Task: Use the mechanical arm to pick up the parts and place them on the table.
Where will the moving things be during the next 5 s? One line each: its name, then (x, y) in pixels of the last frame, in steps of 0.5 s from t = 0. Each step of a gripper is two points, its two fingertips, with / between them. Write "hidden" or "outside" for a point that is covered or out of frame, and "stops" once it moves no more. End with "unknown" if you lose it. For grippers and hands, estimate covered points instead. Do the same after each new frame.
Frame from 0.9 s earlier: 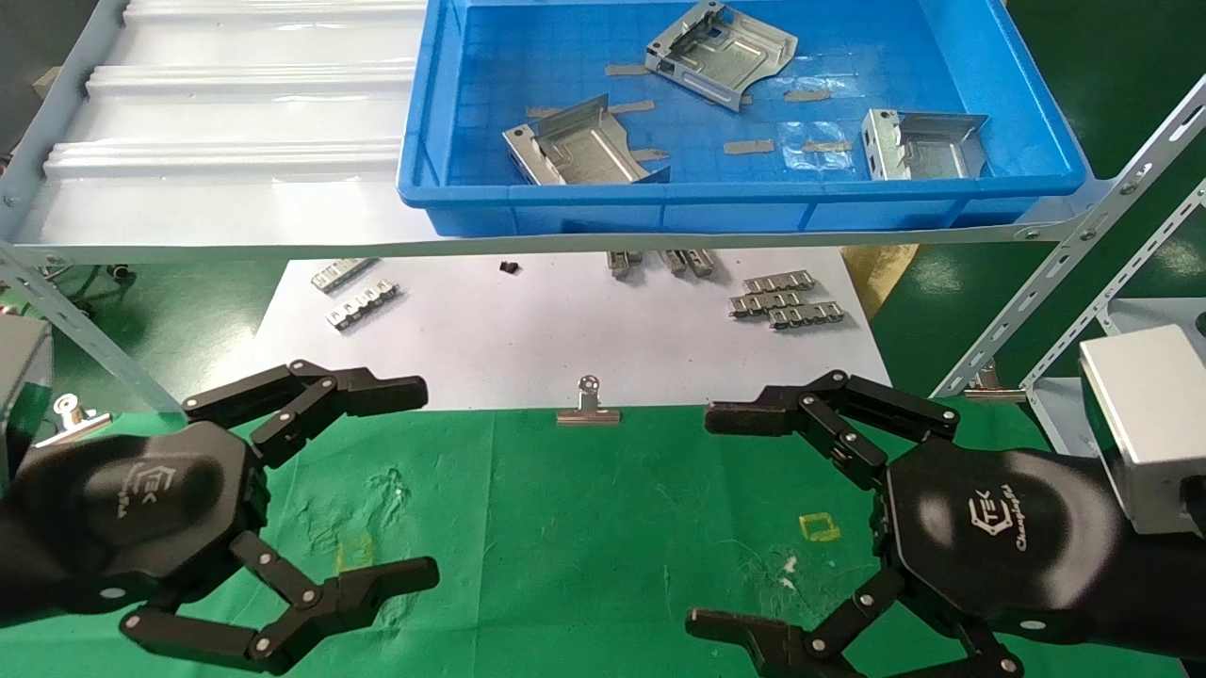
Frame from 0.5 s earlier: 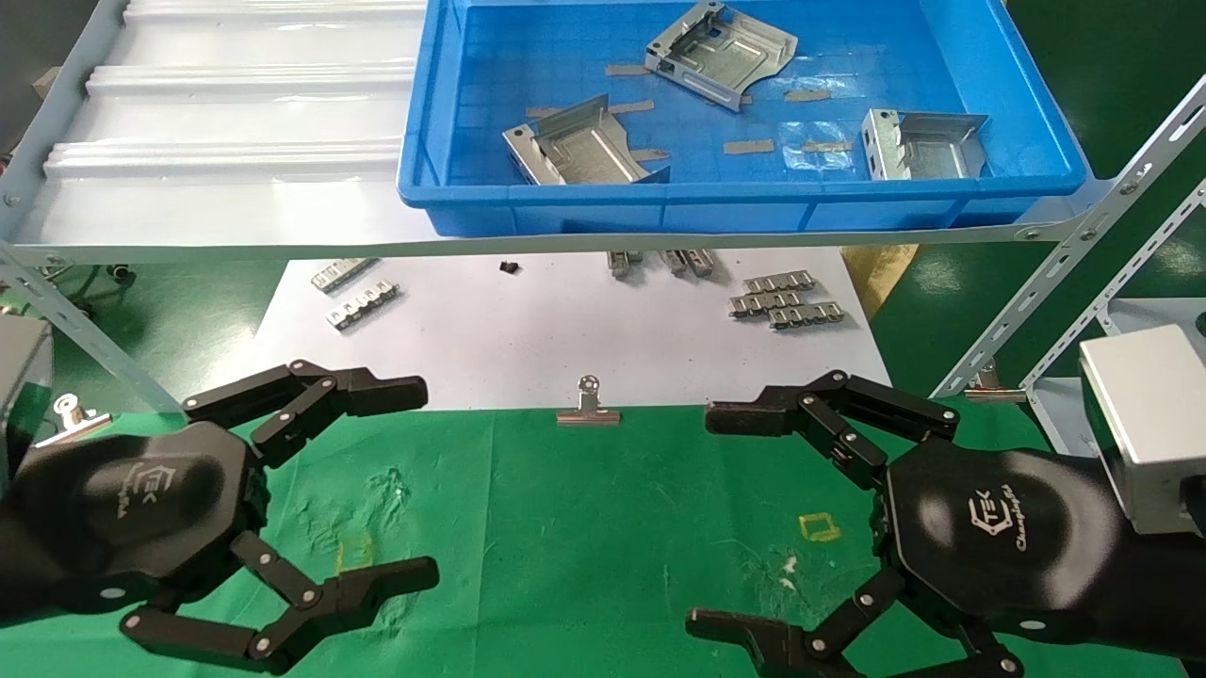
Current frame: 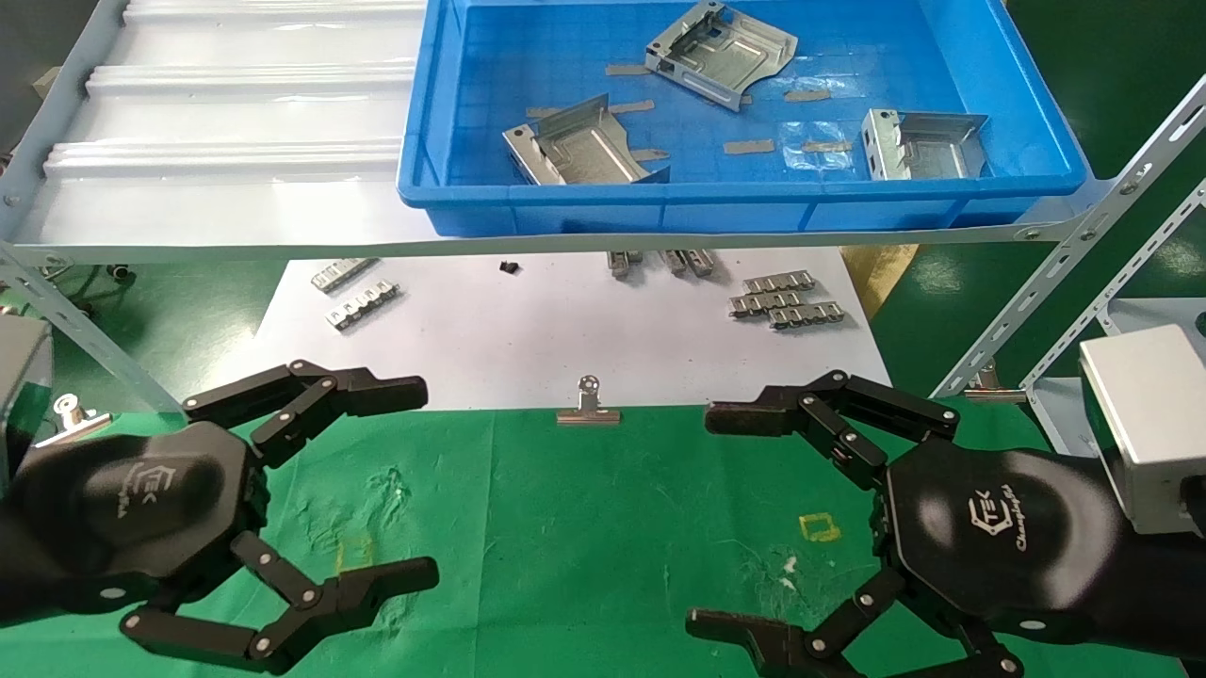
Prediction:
robot's left gripper: (379, 544)/(372, 406) (381, 540)/(374, 408) (393, 519)/(387, 420) (404, 485)/(401, 445) (406, 469)/(405, 459) (406, 467)/(405, 461) (406, 467)/(405, 461) (406, 467)/(405, 461) (406, 467)/(405, 461) (406, 467)/(405, 460) (405, 478)/(403, 451)
robot's right gripper: (693, 646)/(702, 475) (693, 646)/(702, 475) (693, 646)/(702, 475) (693, 643)/(702, 472) (630, 367)/(666, 250) (602, 92)/(661, 24) (618, 99)/(677, 45) (624, 114)/(675, 74) (649, 105)/(676, 84) (672, 66)/(680, 59) (635, 39)/(638, 35)

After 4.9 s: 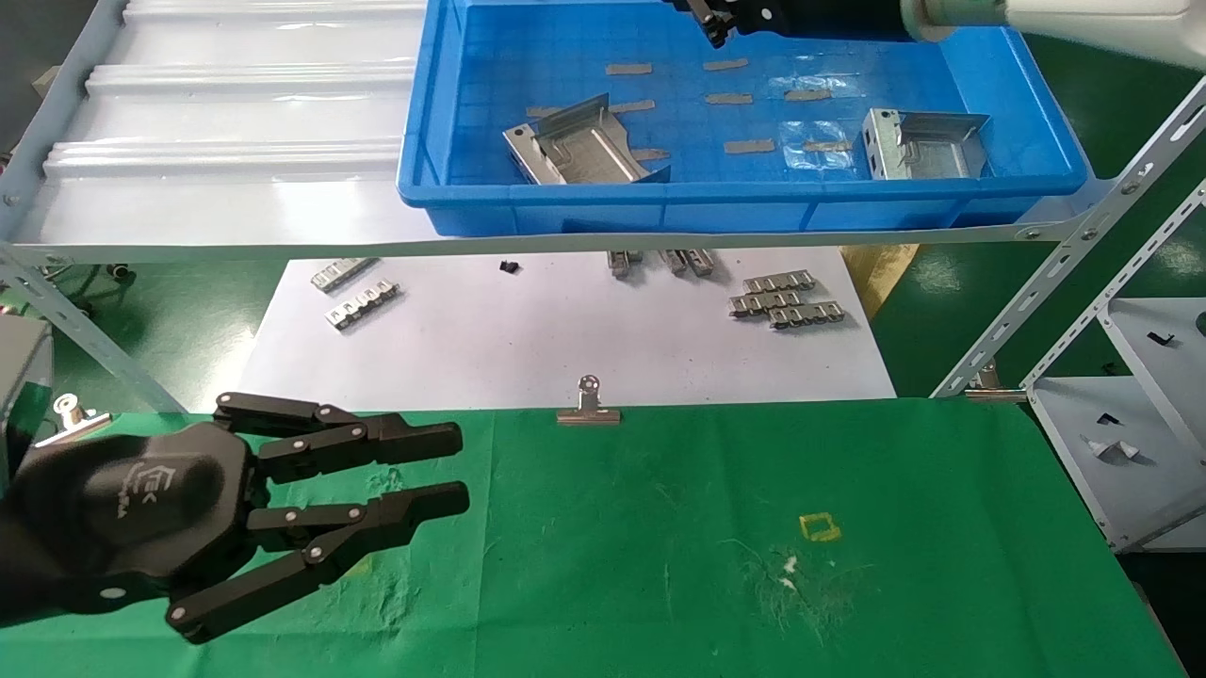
silver sheet-metal bracket: hidden (682, 90) (768, 354) (825, 515) (831, 516) (826, 502) stops
robot's left gripper: (406, 474)/(404, 454) (401, 501)/(396, 432) (387, 532)/(380, 412) (379, 544)/(372, 406) stops
robot's right gripper: (649, 28)/(652, 24) (634, 139)/(635, 134) (740, 419)/(740, 413) (829, 605)/(828, 600) (845, 598)/(844, 594) (848, 585)/(846, 581) (841, 569)/(838, 557) (802, 545)/(800, 501) (789, 562)/(788, 483) (738, 568)/(743, 468) (705, 571)/(715, 458)

